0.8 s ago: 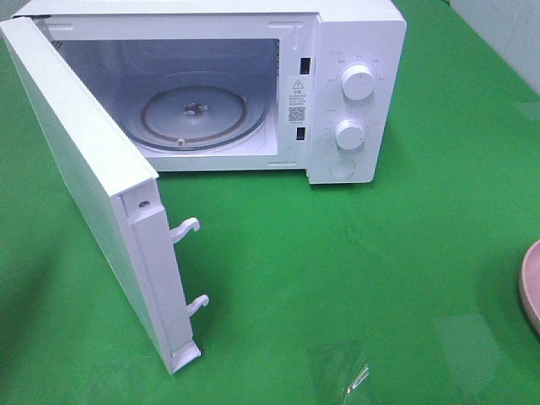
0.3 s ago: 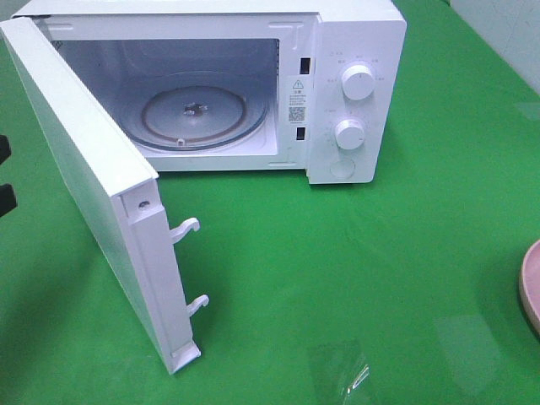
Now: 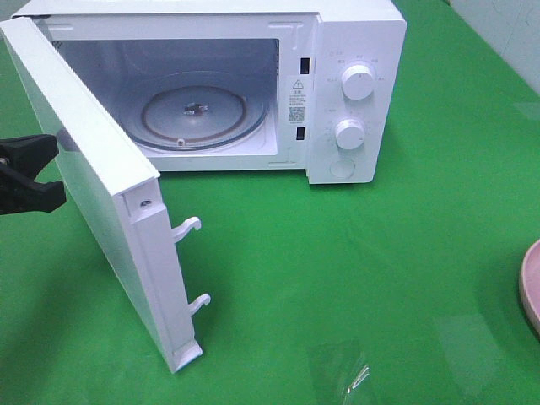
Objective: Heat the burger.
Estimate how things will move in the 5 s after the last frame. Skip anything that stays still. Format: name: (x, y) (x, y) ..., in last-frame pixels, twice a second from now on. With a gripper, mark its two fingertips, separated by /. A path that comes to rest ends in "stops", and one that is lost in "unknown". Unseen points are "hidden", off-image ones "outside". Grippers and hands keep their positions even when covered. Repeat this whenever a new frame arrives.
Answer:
white microwave door: (100, 181) (146, 137) (168, 113) (172, 107) stops
black robot gripper: (56, 145)/(63, 196) (121, 128)/(137, 171) (177, 108)/(200, 143) (239, 106)/(264, 137) (281, 104)/(309, 134) (295, 115)/(319, 145) (282, 186)/(281, 226) (228, 234)/(219, 290) outside outside outside

